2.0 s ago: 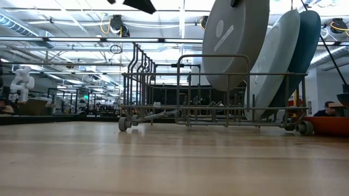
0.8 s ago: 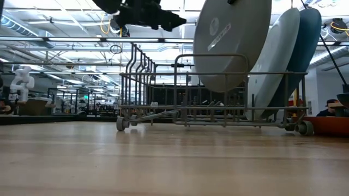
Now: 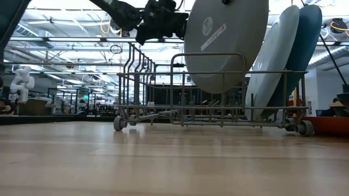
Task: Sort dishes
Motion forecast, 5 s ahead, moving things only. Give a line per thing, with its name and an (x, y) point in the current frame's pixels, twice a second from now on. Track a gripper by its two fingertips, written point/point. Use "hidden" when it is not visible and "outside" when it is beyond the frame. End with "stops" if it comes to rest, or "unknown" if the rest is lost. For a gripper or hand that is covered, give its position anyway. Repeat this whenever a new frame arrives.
large gray plate: (226, 37) (231, 35) (236, 32) (244, 13) (243, 14) (242, 16) (242, 15) (244, 14) (250, 11) (249, 24) (251, 34)
robot's left gripper: (197, 21)/(188, 15) (193, 15)/(191, 14) (188, 9)/(187, 9) (185, 6)/(184, 6) (184, 6)/(184, 6) (184, 6)/(184, 6) (184, 5)/(183, 5) (201, 15)/(193, 9) outside outside outside
robot's right gripper: (224, 5)/(224, 5) (225, 5)/(226, 5) outside/(232, 2) outside outside outside outside outside outside outside outside

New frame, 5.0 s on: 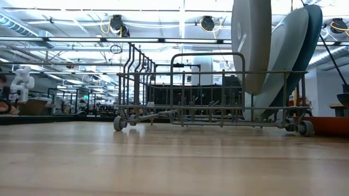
large gray plate: (251, 34) (240, 39) (239, 48) (243, 61) (243, 62) stops
robot's right gripper: outside outside (238, 10)/(238, 10) (247, 43)/(249, 44) (245, 37)/(254, 42) (240, 13)/(253, 20) outside outside outside outside outside

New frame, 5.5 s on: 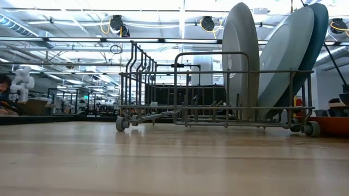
large gray plate: (240, 62) (240, 62) (240, 62) (240, 62) (240, 62) (240, 62) (240, 62) (240, 62) (244, 62) (261, 66) (265, 67)
small teal plate: (348, 100) (348, 100) (348, 100) (345, 73) (341, 45) (337, 17) (252, 7) (187, 0) (204, 2) (237, 1) (215, 0)

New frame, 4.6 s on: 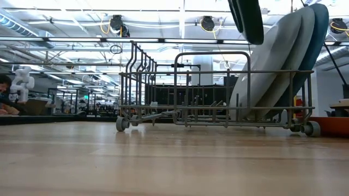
small teal plate: (244, 0) (207, 0) (221, 0) (235, 0) (244, 3) (230, 14) (221, 12) (221, 7) (213, 20) (203, 38) (199, 48)
robot's left gripper: outside outside outside outside outside outside outside outside (173, 15)/(173, 15) (159, 44)/(159, 44) (160, 44)/(160, 44)
robot's right gripper: outside outside outside outside outside outside outside outside outside outside (209, 16)/(210, 19)

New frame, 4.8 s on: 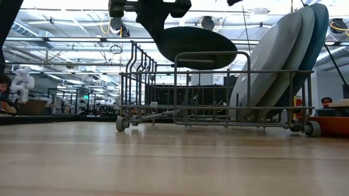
small teal plate: (197, 48) (201, 47) (205, 46) (200, 41) (188, 34) (189, 43) (199, 61) (205, 73) (205, 76) (208, 77) (215, 76)
robot's left gripper: (159, 44)/(159, 44) (160, 43)/(160, 43) (166, 41)/(165, 41) (183, 30)/(174, 31) outside outside outside outside outside outside outside
robot's right gripper: (225, 3)/(224, 7) (204, 27)/(204, 30) (200, 34)/(200, 34) (200, 33)/(200, 33) (181, 12)/(181, 12) (178, 10)/(178, 10) (197, 35)/(197, 35) (199, 45)/(199, 45) (203, 54)/(204, 56) (200, 45)/(200, 46) (218, 39)/(218, 39)

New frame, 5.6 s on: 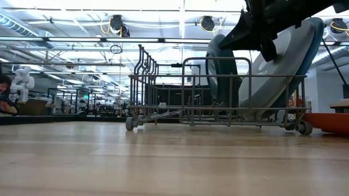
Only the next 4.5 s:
robot's left gripper: outside outside (206, 35)/(205, 31) (215, 45)/(216, 43) (215, 46)/(215, 44) stops
robot's right gripper: (219, 48)/(220, 49) (219, 48)/(220, 50) (219, 48)/(220, 50) (218, 48)/(220, 51) (213, 37)/(219, 46) (213, 36)/(217, 41) (213, 36)/(218, 39) (214, 32)/(222, 34) (216, 35)/(225, 38) (217, 33)/(227, 37)

